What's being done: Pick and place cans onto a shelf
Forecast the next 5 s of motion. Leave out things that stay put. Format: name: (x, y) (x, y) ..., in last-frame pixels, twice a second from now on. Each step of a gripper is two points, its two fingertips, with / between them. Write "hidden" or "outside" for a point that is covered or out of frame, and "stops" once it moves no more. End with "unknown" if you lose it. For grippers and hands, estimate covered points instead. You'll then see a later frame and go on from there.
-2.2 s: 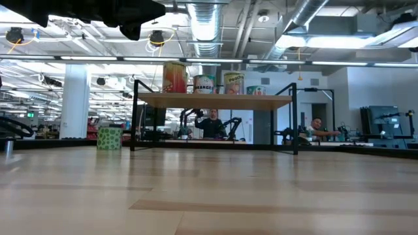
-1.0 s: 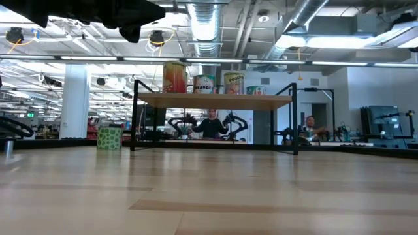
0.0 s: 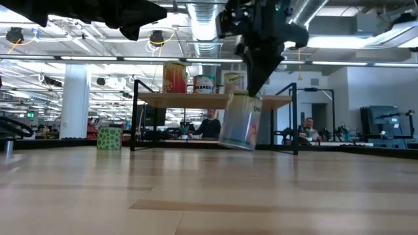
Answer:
tall peaches can: (240, 121) (235, 124) (233, 130) (234, 130) (234, 130) (239, 124) (238, 104) (236, 83) (235, 75) (234, 78) (233, 80)
robot's left gripper: (167, 13)/(167, 13) (167, 15)/(167, 15) (166, 18)/(166, 18) (166, 19)/(166, 19) (166, 20)/(166, 20) (166, 20)/(166, 20) (166, 19)/(166, 19) (166, 19)/(166, 19) (166, 19)/(166, 19) (166, 19)/(166, 19) (156, 19)/(155, 19)
robot's right gripper: (251, 98)/(250, 98) (243, 98)/(241, 98) (240, 86)/(238, 86) (233, 76)/(233, 77) (226, 103)/(229, 100) (231, 108)/(231, 108) (229, 39)/(229, 39) (231, 55)/(231, 55) (227, 61)/(227, 61) (225, 64)/(227, 64) (227, 40)/(228, 39)

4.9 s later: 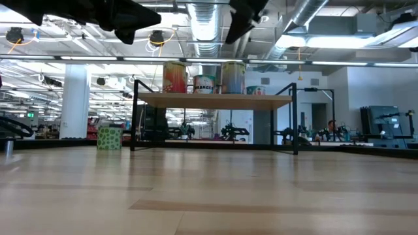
robot's left gripper: (161, 18)/(161, 18) (135, 51)/(135, 51) (106, 93)/(106, 93) (110, 107)/(110, 107) (109, 114)/(111, 121) (109, 121)/(112, 127) (112, 125)/(113, 128) (114, 125)/(114, 125) (112, 127)/(112, 127) (113, 121)/(113, 121) (108, 121)/(110, 125)
robot's right gripper: (225, 46)/(228, 45) (235, 40)/(235, 40) (253, 30)/(253, 30) stops

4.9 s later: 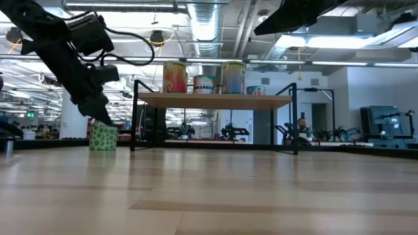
green spotted can: (103, 138) (106, 139) (96, 133) (160, 124) (206, 133) (216, 140) (216, 142) (217, 142) (245, 116) (262, 80) (263, 82)
robot's left gripper: (110, 120)/(111, 123) (108, 134)/(109, 137) (106, 126)/(106, 126) (160, 105)/(160, 105) (221, 120)/(221, 120) (224, 112)/(224, 113) (180, 46)/(179, 43) (134, 24)/(134, 24) (123, 45)/(123, 45) (119, 49)/(119, 49) (118, 50)/(118, 50)
robot's right gripper: (255, 32)/(255, 32) (255, 31)/(254, 32) (255, 32)/(255, 32) (277, 30)/(277, 30) (289, 40)/(289, 40) (269, 59)/(269, 61) (231, 91)/(229, 92) (224, 127)/(220, 122) (242, 126)/(242, 126) (260, 59)/(260, 59) (258, 80)/(258, 80)

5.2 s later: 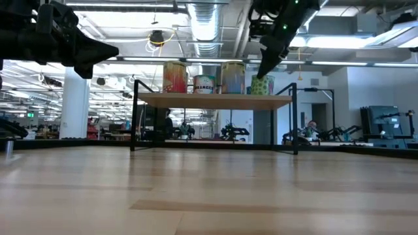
robot's left gripper: (118, 51)/(118, 51) (118, 53)/(118, 53) (118, 55)/(118, 55) (118, 58)/(118, 58) (114, 57)/(114, 57) (114, 57)/(114, 57) (114, 60)/(114, 60) stops
robot's right gripper: (256, 79)/(256, 79) (254, 78)/(255, 78) (256, 67)/(256, 67) (263, 53)/(263, 53) (304, 65)/(304, 65) (320, 68)/(320, 68) (318, 79)/(317, 80) stops

